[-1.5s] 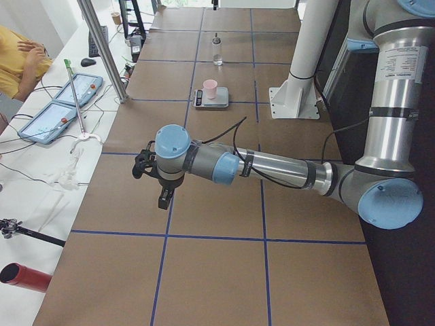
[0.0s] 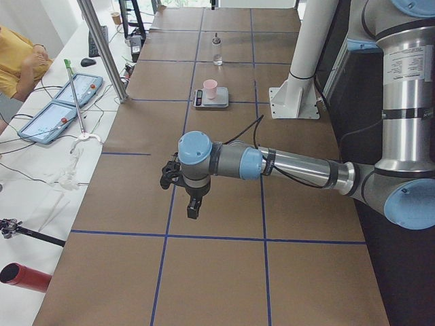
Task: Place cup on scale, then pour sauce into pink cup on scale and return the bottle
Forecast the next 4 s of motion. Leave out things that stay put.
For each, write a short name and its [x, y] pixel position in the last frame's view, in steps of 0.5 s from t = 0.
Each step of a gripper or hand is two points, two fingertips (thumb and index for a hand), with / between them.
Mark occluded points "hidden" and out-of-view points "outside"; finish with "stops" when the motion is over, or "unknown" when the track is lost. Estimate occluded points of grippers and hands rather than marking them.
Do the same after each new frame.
white reacher stick with green handle: [78, 109] [78, 109] [78, 109] [78, 109] [78, 109] [78, 109] [77, 107] [70, 101] [66, 96]
hand in image (person's right) on the left: [41, 54]/[48, 58] [44, 54]/[49, 59] [46, 54]/[51, 59] [53, 62]/[57, 65] [58, 65]/[62, 68] [63, 67]/[68, 70] [64, 66]/[70, 71] [55, 61]/[61, 65] [49, 57]/[56, 61]
hand in image (person's left) on the right: [34, 48]/[32, 54] [41, 51]/[39, 56] [48, 54]/[46, 59] outside outside outside [60, 62]/[65, 58] outside outside
robot's left gripper: [195, 215]/[202, 192] [198, 213]/[205, 190] [199, 223]/[204, 198] [197, 228]/[201, 203] [195, 230]/[198, 205] [197, 230]/[200, 205] [197, 225]/[200, 200] stops

